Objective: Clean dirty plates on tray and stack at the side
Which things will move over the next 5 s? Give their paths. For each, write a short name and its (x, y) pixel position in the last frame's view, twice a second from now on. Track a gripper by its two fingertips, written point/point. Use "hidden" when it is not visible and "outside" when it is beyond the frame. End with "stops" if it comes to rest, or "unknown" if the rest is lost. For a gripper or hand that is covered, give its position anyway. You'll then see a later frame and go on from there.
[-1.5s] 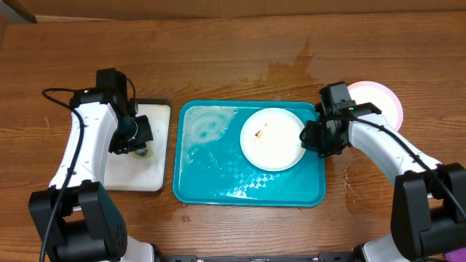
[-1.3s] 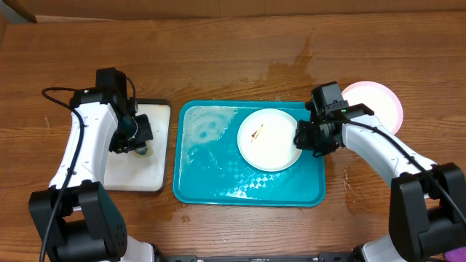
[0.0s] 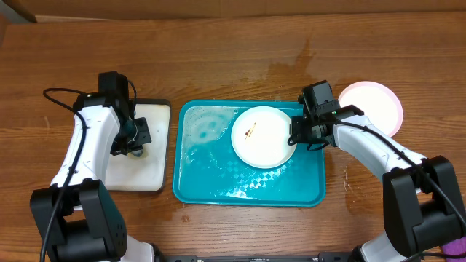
robot's left gripper: (136, 147)/(137, 147) (135, 147)/(137, 146) (135, 147)/(137, 146) (135, 147)/(135, 146) (123, 146)/(142, 142) (137, 152)/(141, 151) (132, 145)/(145, 141) (132, 150)/(150, 145) (133, 152)/(149, 147) (134, 151)/(149, 146) (142, 146)/(142, 146)
robot's right gripper: (296, 132)/(298, 132) (298, 145)/(306, 146) (291, 148)/(294, 149) (290, 131)/(291, 131) (289, 133)/(299, 131) (289, 134)/(300, 132) (285, 131)/(301, 129) (288, 143)/(307, 142) (286, 141)/(306, 146) (288, 142)/(294, 144) (291, 140)/(292, 140)

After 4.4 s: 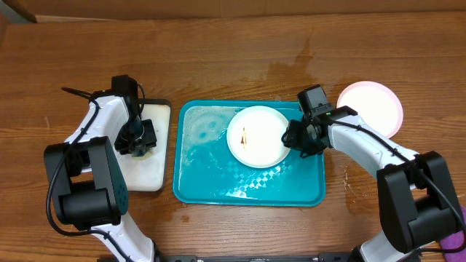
yellow-green sponge: (141, 151) (142, 148) (137, 137) (130, 120) (133, 124) (136, 126) (141, 126) (174, 105) (225, 109) (248, 124) (249, 130)
robot's left gripper: (134, 151)/(149, 147) (137, 147)/(147, 145) (140, 143)/(140, 143) (130, 129)/(130, 129) (133, 131)/(134, 131) (136, 134)/(137, 134) (143, 133)/(143, 133) (164, 118)/(164, 118) (238, 117)/(238, 117) (248, 132)/(248, 132) (248, 144)/(248, 144)
robot's right gripper: (286, 142)/(296, 145) (291, 140)/(292, 141) (290, 138)/(290, 139) (290, 138)/(298, 139) (288, 134)/(300, 134) (282, 133)/(300, 133) (281, 133)/(297, 134) (281, 137)/(295, 140) (284, 142)/(292, 144) (288, 144)/(288, 144) (288, 143)/(288, 143)

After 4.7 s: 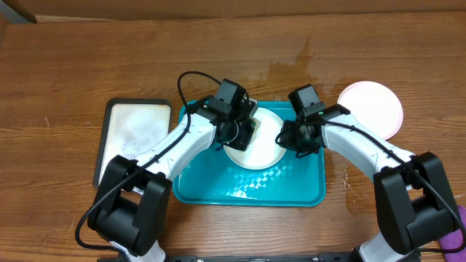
yellow-green sponge: (248, 128) (250, 132) (252, 135) (252, 136) (252, 136) (251, 137) (250, 138) (251, 137) (247, 138) (244, 140) (242, 140)
robot's left gripper: (244, 139)/(245, 139) (249, 145)/(249, 145) (247, 148)/(247, 148) (246, 148)/(246, 148) (246, 147)/(246, 147) (243, 151)/(244, 151) (244, 149)/(244, 149) (237, 137)/(251, 147) (235, 138)/(247, 147) (236, 134)/(250, 143) (244, 139)/(244, 140)

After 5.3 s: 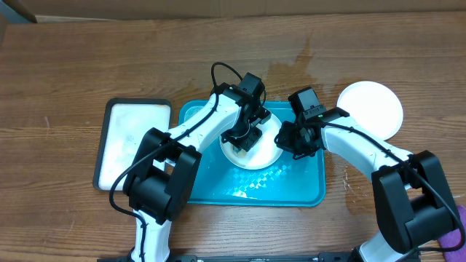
yellow-green sponge: (241, 145) (247, 146) (246, 144) (243, 140) (242, 134) (244, 127) (245, 120) (224, 124) (182, 138) (140, 153) (141, 157)
robot's left gripper: (246, 145)/(246, 145) (251, 147)/(251, 147) (248, 149)/(248, 149) (241, 139)/(241, 139) (240, 132)/(240, 132) (239, 120)/(239, 121) (234, 111)/(234, 111) (215, 89)/(215, 89) (165, 126)/(165, 126) (119, 150)/(137, 143) (113, 152)/(147, 140)

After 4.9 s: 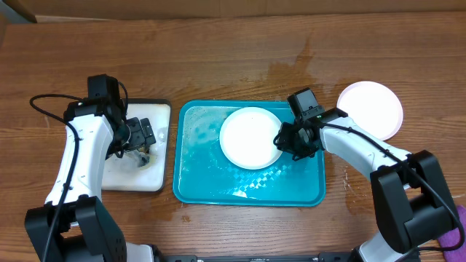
white plate: (251, 138) (246, 143) (261, 119) (245, 117) (230, 109) (224, 106) (224, 105) (265, 105) (347, 85) (366, 90) (373, 103)
robot's right gripper: (278, 146)/(287, 149) (280, 150)/(280, 150) (294, 117)/(295, 117) (273, 113)/(273, 113) (252, 111)/(252, 111) (252, 109)/(252, 109) (254, 108)/(254, 108) (291, 105)/(291, 105) (397, 96)/(397, 96) (408, 105)/(408, 105) (408, 113)/(409, 114)

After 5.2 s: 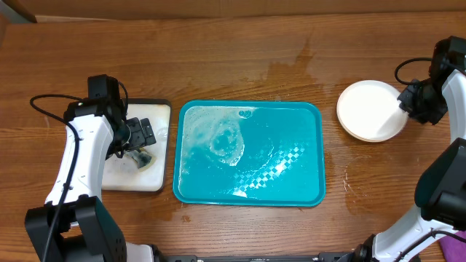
robot's right gripper: (405, 112)/(412, 117) (371, 100)/(397, 118) (364, 91)/(390, 110) (365, 87)/(391, 105) (365, 86)/(391, 104) (341, 76)/(381, 74) (383, 127)/(443, 111) (361, 136)/(411, 127) (344, 144)/(386, 136) (336, 150)/(374, 144) (336, 150)/(374, 144)

